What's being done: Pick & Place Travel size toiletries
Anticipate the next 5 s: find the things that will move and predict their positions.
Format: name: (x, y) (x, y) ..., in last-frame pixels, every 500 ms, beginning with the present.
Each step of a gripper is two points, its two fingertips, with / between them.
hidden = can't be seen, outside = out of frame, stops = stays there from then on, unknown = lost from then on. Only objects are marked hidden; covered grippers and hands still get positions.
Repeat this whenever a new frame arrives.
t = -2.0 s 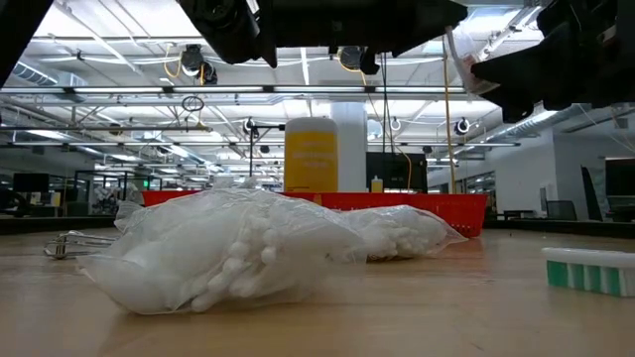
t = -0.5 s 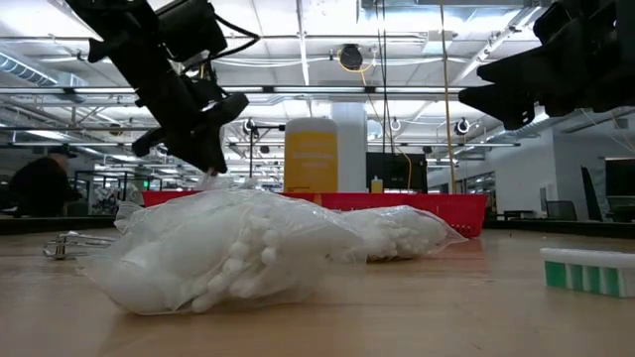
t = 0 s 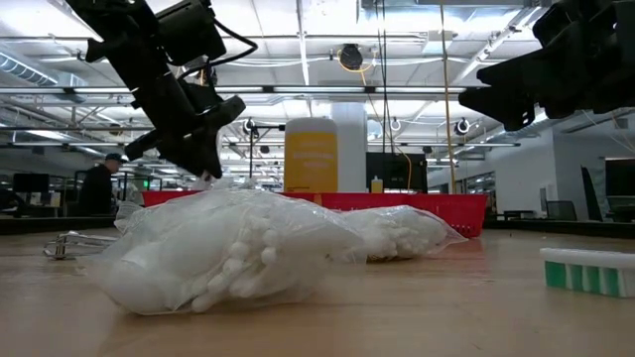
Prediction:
robot's left gripper: (216, 181)/(224, 179) (189, 188)/(212, 184) (234, 136)/(257, 123) (274, 99)/(294, 80) stops
robot's right gripper: (478, 77)/(461, 97) (478, 76)/(461, 97) (499, 89)/(469, 109) (580, 162)/(512, 171) (632, 223)/(550, 227) (628, 285)/(584, 267) (623, 257)/(598, 246) (607, 200)/(592, 198) outside outside (557, 154)/(555, 154)

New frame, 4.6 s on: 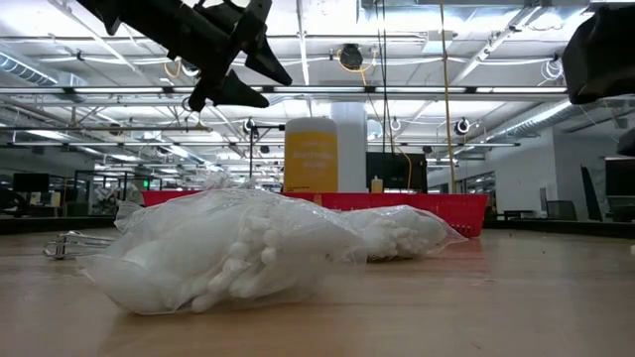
green and white toothbrush: hidden hidden (483, 110) (484, 94) (486, 78) (486, 70) (486, 69) (480, 69) (469, 69) (393, 86) (301, 108)
robot's left gripper: (273, 104)/(293, 83) (273, 103)/(293, 82) (327, 100)/(344, 81) (408, 108)/(428, 89) (471, 86)/(498, 62) (476, 77)/(504, 52) (482, 73)/(505, 53) (491, 65)/(495, 61) (483, 61)/(486, 59) (418, 51)/(421, 49) (300, 86)/(302, 85)
robot's right gripper: outside (515, 106)/(514, 106) (459, 78)/(459, 79) (463, 55)/(462, 56) (468, 36)/(467, 37) (469, 29)/(468, 30) (469, 26)/(468, 27) (469, 25)/(466, 29) (483, 15)/(464, 35) (499, 5)/(471, 34) (499, 11)/(472, 39)

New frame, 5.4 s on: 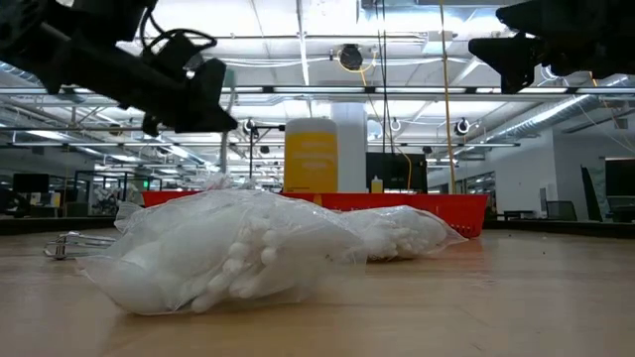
green and white toothbrush: (227, 125) (206, 133) (197, 161) (189, 183) hidden hidden hidden hidden hidden hidden hidden
robot's left gripper: (235, 126)/(237, 125) (214, 132)/(216, 131) (194, 177)/(196, 175) (194, 183)/(198, 181) (189, 185)/(204, 175) (213, 149)/(231, 134) (242, 98)/(248, 74) (243, 119)/(251, 95) stops
robot's right gripper: (493, 21)/(469, 46) (492, 26)/(468, 50) (492, 26)/(469, 50) (492, 26)/(469, 50) (492, 26)/(469, 50) (492, 30)/(469, 53) (492, 35)/(469, 57) (491, 42)/(468, 65) (459, 113)/(431, 125) (433, 200)/(403, 194) (441, 206)/(417, 204)

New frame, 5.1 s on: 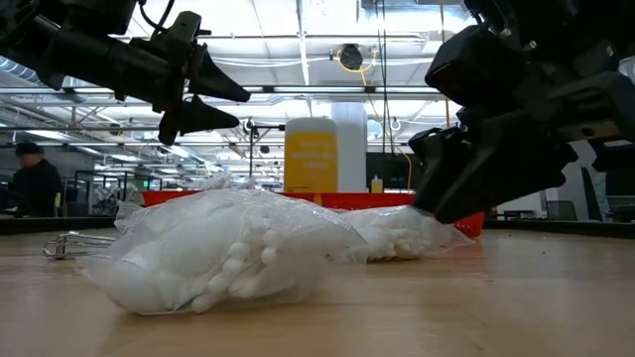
clear bag of cotton swabs: (394, 233) (384, 234) (383, 208) (362, 136) (361, 142) (367, 170) (366, 176) hidden hidden hidden hidden
robot's left gripper: (243, 121)/(252, 97) (243, 121)/(253, 97) (243, 121)/(253, 97) (243, 121)/(252, 97) (243, 121)/(252, 98) (243, 121)/(252, 98) (243, 121)/(252, 97) (243, 122)/(252, 98) (247, 143)/(254, 118) (264, 150)/(270, 136) (246, 217)/(252, 214)
robot's right gripper: (438, 206)/(419, 205) (434, 214)/(428, 213) (415, 181)/(415, 181) (393, 91)/(393, 91) (370, 113)/(370, 113) (386, 148)/(386, 148) (383, 157)/(384, 157) (373, 133)/(375, 136) (471, 15)/(427, 45) (475, 59)/(436, 80) (476, 63)/(439, 83)

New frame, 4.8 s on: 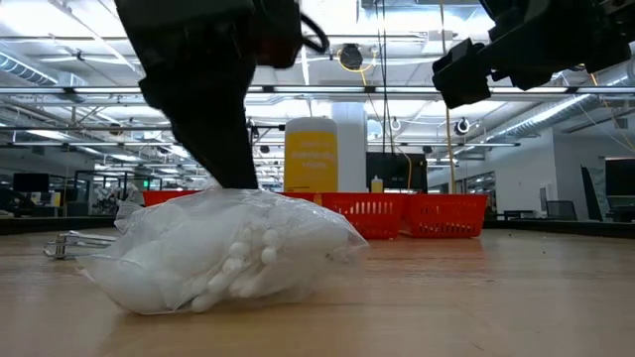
labelled vanity pack bag: (189, 230) (189, 230) (189, 220) (246, 151) (301, 103) (349, 85) (376, 101) (378, 96) (370, 103) (368, 146) (364, 183)
clear bag of cotton balls and swabs: (222, 252) (222, 252) (228, 251) (231, 245) stops
robot's left gripper: (253, 197)/(260, 191) (247, 218)/(252, 216) (251, 220)/(252, 220) (281, 138)/(281, 138) (304, 74)/(304, 74) (359, 48)/(359, 48) (383, 70)/(383, 70) (391, 60)/(391, 60) (365, 1)/outside (323, 14)/(347, 7) (320, 43)/(342, 37)
robot's right gripper: (475, 61)/(437, 82) (476, 63)/(439, 84) (477, 65)/(440, 86) (472, 79)/(438, 97) (428, 69)/(416, 85) (413, 57)/(403, 77) (398, 69)/(391, 91) (399, 96)/(397, 101) (400, 108)/(399, 109) (388, 156)/(388, 155) (387, 185)/(387, 181)

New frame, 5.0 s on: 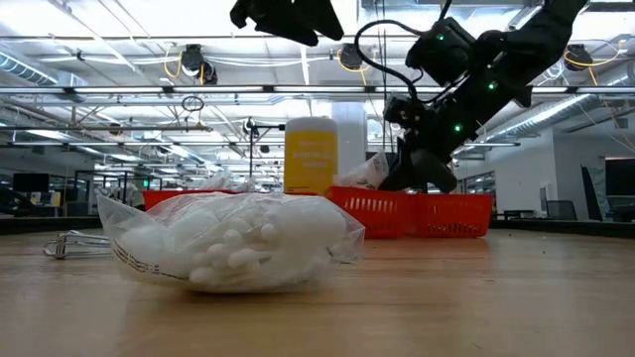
labelled vanity pack bag: (364, 183) (369, 166) (348, 181) (345, 189) (344, 197) stops
clear bag of cotton balls and swabs: (232, 242) (232, 242) (232, 242) (232, 242) (232, 242) (232, 242) (232, 242) (232, 242) (239, 240) (288, 131) hidden
robot's left gripper: (320, 43)/(342, 37) (319, 45)/(340, 39) (319, 45)/(340, 39) (318, 46)/(340, 39) (318, 46)/(340, 40) (317, 50)/(338, 44) (338, 45)/(347, 11) (291, 184)/(279, 159) (265, 222)/(255, 216) (298, 119)/(297, 119) outside
robot's right gripper: (387, 185)/(387, 181) (392, 167)/(389, 156) (382, 146)/(386, 132) (359, 140)/(364, 138) (348, 196)/(352, 193) (354, 165)/(356, 164) (385, 72)/(379, 79) (437, 36)/(423, 48) (441, 49)/(428, 61) (444, 54)/(430, 65) (471, 54)/(455, 66)

